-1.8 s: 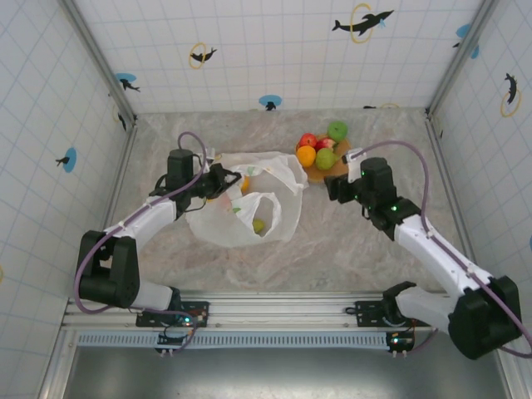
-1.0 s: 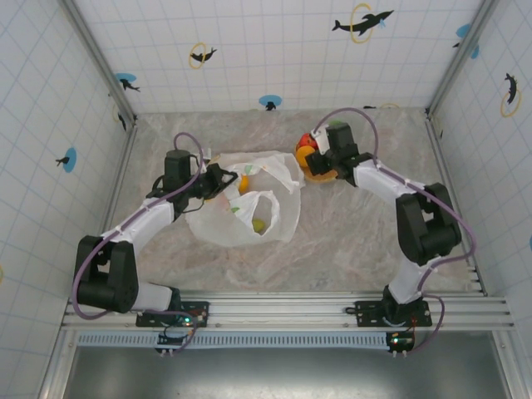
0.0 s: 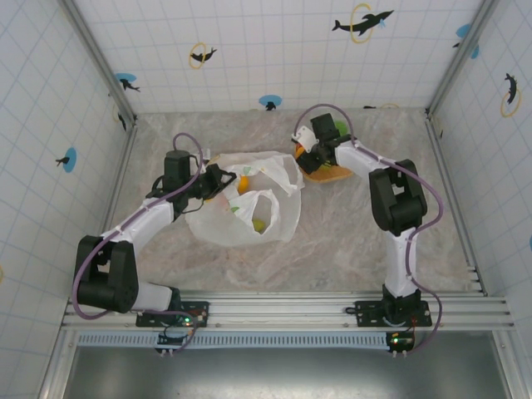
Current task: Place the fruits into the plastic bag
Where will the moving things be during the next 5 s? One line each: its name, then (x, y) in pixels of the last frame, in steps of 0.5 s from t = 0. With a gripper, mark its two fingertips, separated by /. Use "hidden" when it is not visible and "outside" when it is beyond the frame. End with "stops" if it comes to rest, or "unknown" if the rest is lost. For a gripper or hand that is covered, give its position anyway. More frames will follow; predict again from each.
orange: (306, 155) (304, 154) (303, 153) (303, 155) (309, 179) (315, 204) (294, 202) (272, 200) hidden hidden hidden
robot's right gripper: (299, 164)/(314, 147) (299, 164)/(312, 149) (299, 163)/(310, 150) (296, 157)/(308, 144) (312, 156)/(328, 145) (307, 208)/(322, 198) (284, 213)/(297, 203) (264, 206)/(278, 199) (246, 204)/(259, 200) (232, 211)/(246, 209) (233, 209)/(249, 206)

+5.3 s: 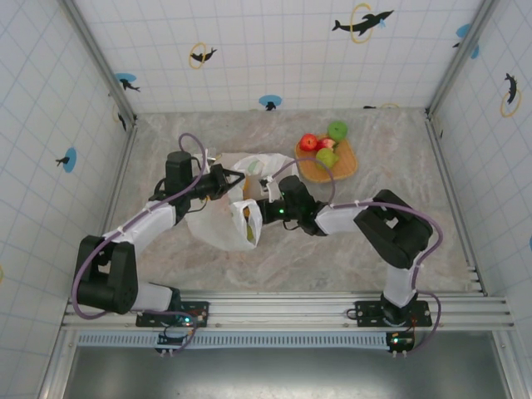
robot's right gripper: (237, 212)/(253, 208) (242, 214)/(260, 208) (257, 219)/(272, 210) (287, 220)/(302, 207) (324, 174)/(352, 163) (323, 162)/(351, 150) (314, 159)/(337, 148) (314, 159)/(333, 150) (317, 160)/(332, 152) (320, 159)/(336, 152) (317, 194)/(334, 189)

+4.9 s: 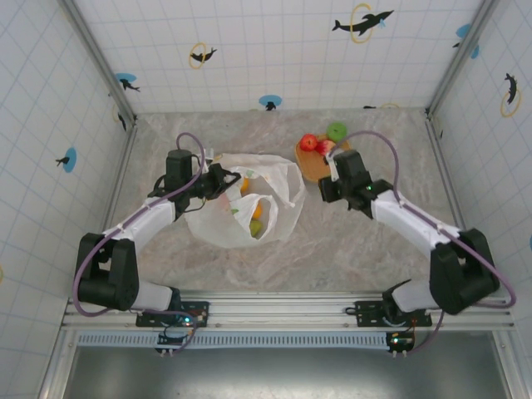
yellow-green pear: hidden (302, 213) (277, 208) (262, 205) hidden hidden hidden (249, 191) (253, 191) (257, 190) (258, 190)
robot's left gripper: (239, 176)/(239, 176) (240, 176)/(240, 176) (240, 177)/(240, 177) (244, 174)/(244, 174) (244, 174)/(244, 174) (244, 174)/(244, 174) (243, 174)/(243, 174) (240, 175)/(240, 175) (239, 175)/(239, 175) (232, 166)/(232, 166) (234, 168)/(234, 168)
robot's right gripper: (320, 184)/(337, 179) (292, 214)/(306, 207) (269, 204)/(283, 197) (250, 193)/(264, 190) (237, 190)/(254, 189) (236, 190)/(255, 188) (250, 201)/(269, 194) (273, 215)/(291, 201) (282, 225)/(296, 210) (285, 242)/(295, 228) (310, 199)/(326, 188)

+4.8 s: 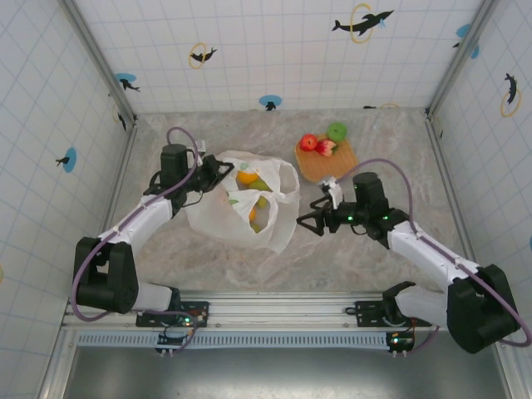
green apple: (337, 132) (337, 132) (337, 132) (337, 132) hidden hidden hidden hidden hidden (294, 228) (289, 217)
robot's left gripper: (232, 166)/(232, 166) (236, 170)/(236, 170) (236, 170)/(236, 170) (236, 173)/(236, 173) (236, 174)/(236, 174) (236, 175)/(236, 175) stops
robot's right gripper: (297, 220)/(309, 206) (327, 171)/(350, 173) (332, 148)/(355, 158) (326, 138)/(348, 146) (328, 123)/(354, 127) (325, 124)/(349, 126) (327, 128)/(345, 129) (331, 124)/(349, 124) (321, 169)/(340, 167) (297, 230)/(311, 220) (278, 216)/(292, 205)

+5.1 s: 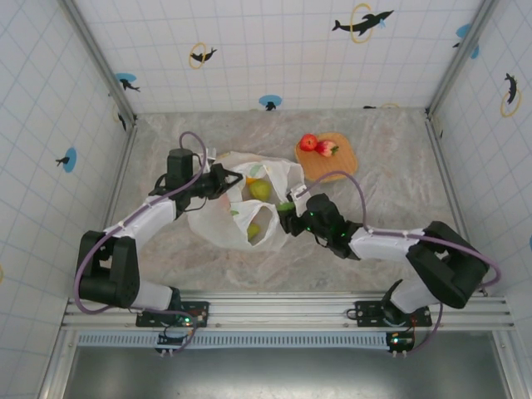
green apple: (287, 212) (261, 198) hidden hidden hidden hidden hidden hidden hidden hidden hidden
robot's left gripper: (242, 177)/(242, 177) (246, 173)/(246, 173) (245, 170)/(245, 170) (244, 170)/(244, 170) (244, 170)/(244, 170) (236, 170)/(236, 170) (231, 169)/(231, 169) stops
robot's right gripper: (275, 212)/(289, 202) (250, 199)/(266, 192) (235, 189)/(249, 187) (219, 195)/(234, 193) (221, 195)/(238, 193) (249, 202)/(264, 197) (280, 216)/(294, 206) (304, 192)/(322, 183) (311, 158)/(338, 155) (300, 138)/(326, 140) (296, 133)/(321, 136)

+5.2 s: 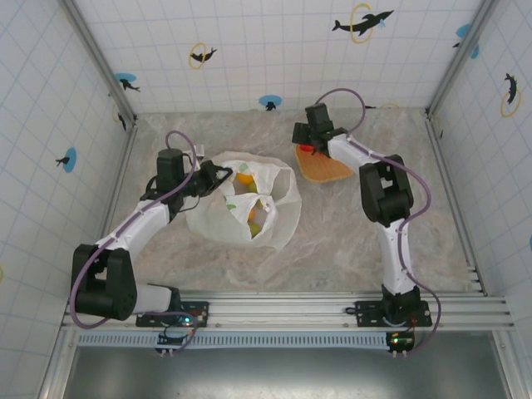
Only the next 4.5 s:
red apple: (308, 142) (307, 143) hidden hidden hidden (288, 221) (271, 210) (251, 195) hidden hidden
robot's right gripper: (297, 131)/(319, 135) (299, 136)/(318, 138) (300, 137)/(314, 139) (306, 138)/(320, 139) (304, 185)/(318, 183) (283, 222)/(294, 214) (265, 213)/(275, 205) (238, 192)/(248, 186) (223, 186)/(233, 185) (218, 188)/(233, 186)

